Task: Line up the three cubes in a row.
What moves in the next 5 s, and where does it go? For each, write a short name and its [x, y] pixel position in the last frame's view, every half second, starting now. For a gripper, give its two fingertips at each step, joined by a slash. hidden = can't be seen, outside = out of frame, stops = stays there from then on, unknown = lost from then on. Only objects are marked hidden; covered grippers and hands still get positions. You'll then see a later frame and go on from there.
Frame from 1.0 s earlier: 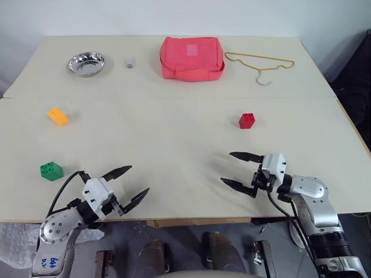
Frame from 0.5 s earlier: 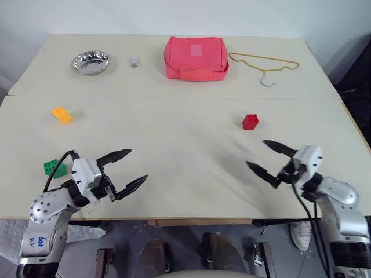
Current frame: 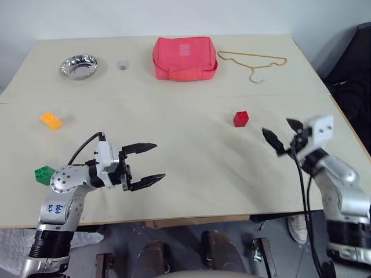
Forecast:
red toy block: [241, 119] [247, 120] [242, 119] [227, 136] [217, 154] [221, 155] [222, 156] [223, 156] [224, 156] stops
green toy block: [46, 175] [51, 171] [48, 174] [47, 174] [47, 174] [52, 171] [53, 170] [52, 171] [52, 171] [94, 160] [141, 156]
orange toy block: [52, 120] [57, 117] [54, 119] [52, 119] [52, 119] [58, 116] [60, 116] [61, 116] [61, 115] [64, 114] [65, 113]
left gripper: [157, 145]/[166, 174] [154, 150]/[164, 177] [154, 148]/[164, 175] [146, 153]/[157, 179] [138, 157]/[150, 182] [39, 182]/[64, 188] [7, 197]/[27, 194] [26, 186]/[44, 180] [44, 175]/[61, 167] [86, 159]/[101, 161] [134, 149]/[143, 161]
right gripper: [286, 119]/[262, 129] [253, 112]/[238, 119] [245, 114]/[235, 118] [225, 129]/[220, 139] [209, 145]/[210, 162] [198, 135]/[199, 162] [190, 135]/[192, 166] [191, 137]/[193, 169] [192, 139]/[195, 171] [213, 142]/[212, 172] [231, 143]/[227, 171]

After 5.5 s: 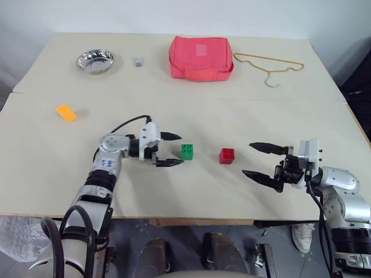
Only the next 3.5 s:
orange toy block: [66, 113] [66, 113] [70, 112] [68, 111] [67, 111] [64, 112] [86, 116] [150, 146]
left gripper: [182, 138]/[184, 161] [91, 141]/[114, 153] [7, 176]/[40, 167] [35, 130]/[62, 120] [43, 115]/[70, 99] [51, 116]/[69, 107] [79, 118]/[92, 117] [148, 140]/[151, 152]
right gripper: [249, 144]/[242, 170] [222, 131]/[218, 162] [202, 132]/[201, 164] [202, 132]/[201, 164] [201, 133]/[198, 164] [202, 133]/[199, 164] [210, 135]/[205, 166] [225, 142]/[220, 172]

